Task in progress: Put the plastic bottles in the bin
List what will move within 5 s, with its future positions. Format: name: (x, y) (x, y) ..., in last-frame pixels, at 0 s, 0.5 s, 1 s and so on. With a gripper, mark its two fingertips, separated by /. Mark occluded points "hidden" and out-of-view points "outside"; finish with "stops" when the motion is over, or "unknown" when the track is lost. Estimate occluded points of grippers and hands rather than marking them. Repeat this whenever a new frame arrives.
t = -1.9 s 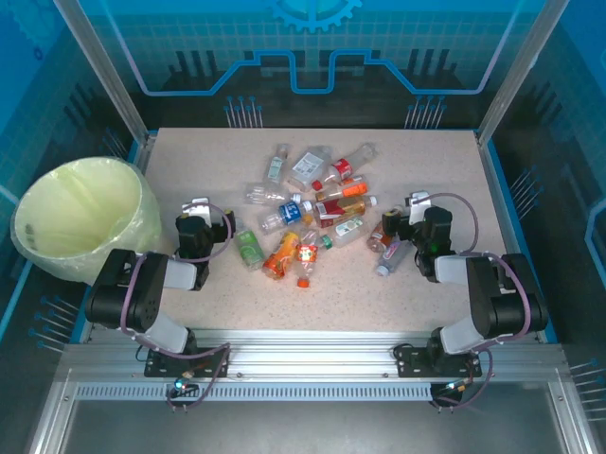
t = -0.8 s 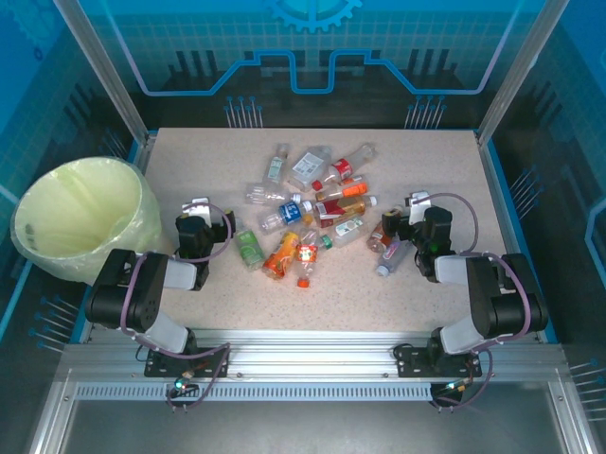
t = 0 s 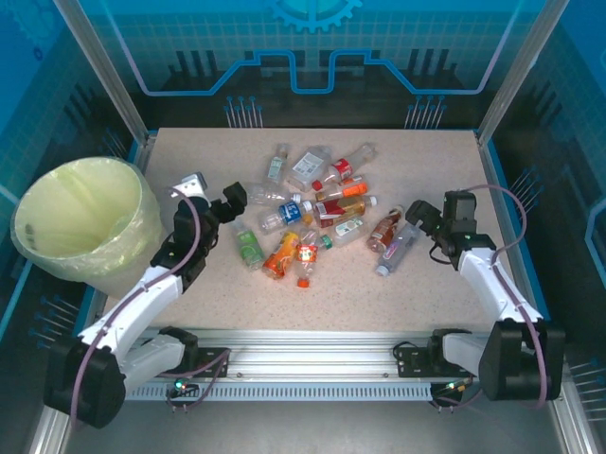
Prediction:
clear bottle with purple label: (398, 251) (398, 251) (398, 256) (388, 241) (364, 224) (333, 206) (297, 193) (204, 160) (106, 159) (86, 184) hidden
robot's left gripper: (205, 197)/(235, 185) (226, 211)/(251, 200) (252, 223)/(275, 214) (278, 221)/(300, 221) (323, 223)/(338, 231) (343, 221)/(349, 227) (310, 203)/(323, 206) (208, 163)/(229, 163) (88, 167)/(110, 160) (90, 209)/(104, 195) (116, 202)/(130, 182)
robot's right gripper: (415, 211)/(442, 230) (407, 226)/(426, 244) (408, 233)/(419, 245) (404, 218)/(417, 225) (360, 187)/(371, 189) (331, 177)/(339, 177) (325, 171)/(350, 169) (374, 175)/(407, 185) (393, 174)/(424, 190) (395, 175)/(425, 190) (387, 179)/(417, 194)

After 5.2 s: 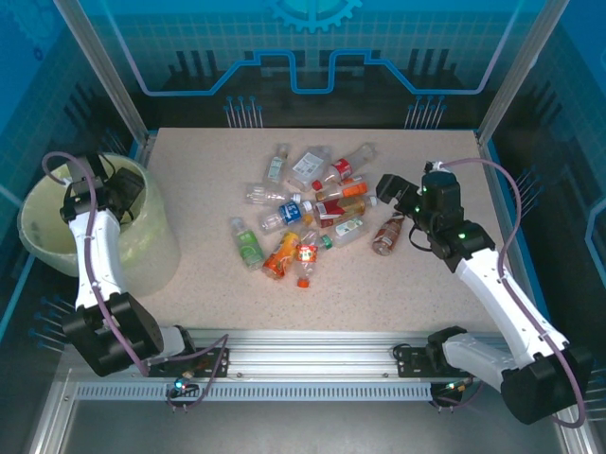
bottle with reddish-brown label: (388, 234) (387, 233) (387, 233) (387, 233) (387, 231) (383, 211) (364, 197) (337, 188) (309, 180) (276, 178) (242, 176)
robot's left gripper: (118, 206)/(133, 183) (114, 206)/(132, 180) (99, 199)/(124, 169) (100, 188)/(127, 159) (136, 165)/(165, 143) (197, 150)/(223, 136) (278, 164)/(301, 159) (321, 179)/(341, 180) (325, 179)/(336, 181) (309, 175)/(322, 177) (248, 165)/(266, 166)
robot's right gripper: (386, 182)/(415, 197) (394, 203)/(423, 221) (380, 231)/(407, 246) (371, 240)/(394, 251) (377, 246)/(394, 252) (376, 237)/(393, 241) (347, 204)/(359, 203) (323, 213)/(333, 208) (309, 215)/(318, 208) (309, 223)/(328, 205) (336, 211)/(369, 201)

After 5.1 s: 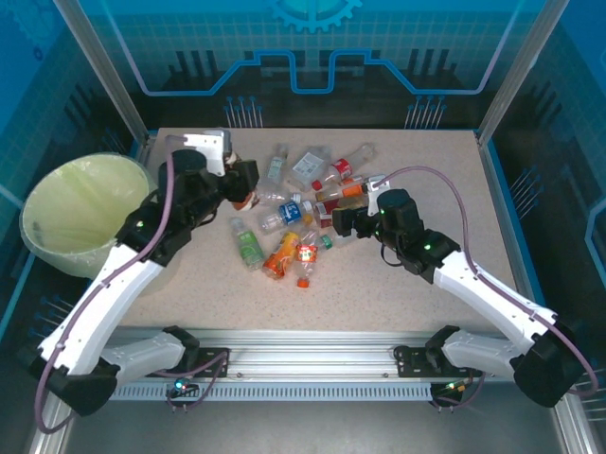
bottle with reddish-brown label: (236, 176) (164, 163) (114, 166) hidden hidden hidden hidden hidden (91, 245) stops
clear bottle with orange cap and label: (307, 257) (307, 257) (307, 257) (307, 257) (307, 257) (307, 257) (307, 257) (307, 257) (306, 258) (312, 264) (315, 268)
robot's left gripper: (233, 161)/(253, 163) (147, 153)/(172, 150) (89, 177)/(111, 169) (84, 197)/(103, 182) (84, 205)/(107, 177) (94, 197)/(118, 164) (116, 177)/(136, 147) (169, 151)/(188, 135) (198, 157)/(216, 145) (237, 167)/(255, 159) (247, 174)/(268, 168)
robot's right gripper: (338, 211)/(372, 202) (343, 208)/(378, 202) (349, 203)/(384, 199) (353, 203)/(389, 199) (362, 206)/(399, 203) (366, 206)/(403, 206) (365, 221)/(399, 225) (348, 217)/(378, 230) (345, 220)/(369, 240) (353, 222)/(374, 243) (358, 216)/(381, 239)

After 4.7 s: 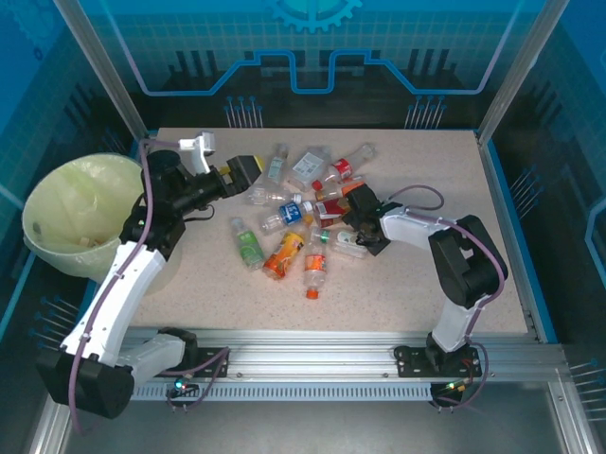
clear bottle with green cap: (344, 242) (345, 241) (342, 238) (349, 243) (370, 216) (348, 202) (316, 199) (312, 197) (302, 194) (235, 169) (157, 152)
robot's left gripper: (242, 169)/(261, 162) (246, 175)/(269, 168) (241, 178)/(265, 171) (244, 180)/(269, 175) (271, 191)/(296, 196) (307, 203)/(329, 221) (317, 193)/(334, 210) (320, 194)/(331, 205) (308, 190)/(322, 200) (244, 164)/(266, 171) (145, 135)/(174, 135)
robot's right gripper: (354, 222)/(373, 243) (363, 216)/(383, 243) (347, 225)/(354, 256) (362, 234)/(364, 254) (387, 197)/(398, 212) (350, 183)/(366, 187) (316, 184)/(331, 185) (309, 183)/(328, 184) (315, 181)/(338, 184) (336, 180)/(364, 181) (344, 179)/(374, 182)

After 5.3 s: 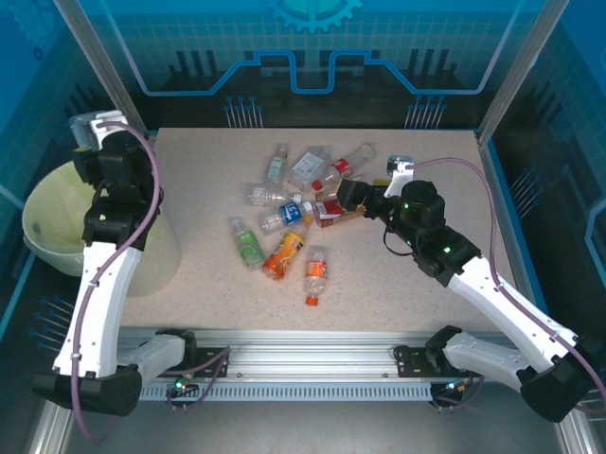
clear bottle with green cap: (100, 151) (68, 184) hidden hidden hidden hidden hidden hidden hidden hidden hidden
bottle with green label: (247, 245) (247, 245) (247, 245) (247, 245) (247, 245) (247, 245) (247, 245) (247, 246) (244, 246) (244, 234) (240, 197)
robot's left gripper: (84, 152)/(111, 145) (53, 199)/(75, 188) (44, 219)/(71, 200) (44, 209)/(80, 182) (95, 167)/(135, 142) (209, 170)/(243, 159) (224, 235)/(256, 224) (233, 254)/(261, 246) (236, 256)/(256, 250) (241, 244)/(257, 240) (240, 208)/(256, 204)
robot's right gripper: (344, 180)/(374, 181) (340, 179)/(371, 179) (339, 180)/(370, 180) (338, 178)/(369, 176) (340, 178)/(372, 175) (342, 181)/(374, 179) (347, 184)/(380, 184) (335, 196)/(365, 190) (317, 209)/(346, 198) (315, 211)/(344, 198) (318, 205)/(346, 191)

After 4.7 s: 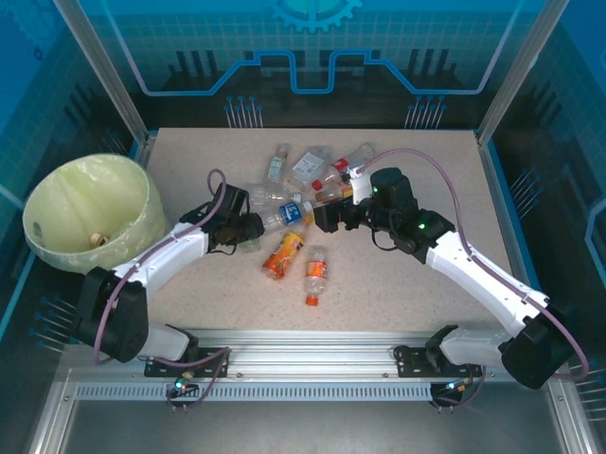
bottle with green label: (245, 226) (231, 176) (202, 131) hidden hidden hidden (106, 233) (114, 232) (114, 232) hidden hidden
robot's left gripper: (241, 233)/(257, 228) (238, 191)/(254, 187) (191, 134)/(210, 131) (92, 140)/(117, 132) (55, 189)/(77, 179) (54, 212)/(77, 197) (74, 220)/(102, 199) (77, 207)/(111, 178) (133, 171)/(165, 151) (188, 158)/(212, 147) (204, 157)/(228, 149)
robot's right gripper: (316, 210)/(344, 196) (318, 205)/(346, 191) (316, 206)/(345, 192) (314, 206)/(342, 193) (309, 205)/(337, 193) (309, 205)/(337, 193) (310, 205)/(338, 193) (322, 202)/(354, 201) (325, 240)/(358, 244) (310, 272)/(341, 271) (303, 286)/(332, 283)

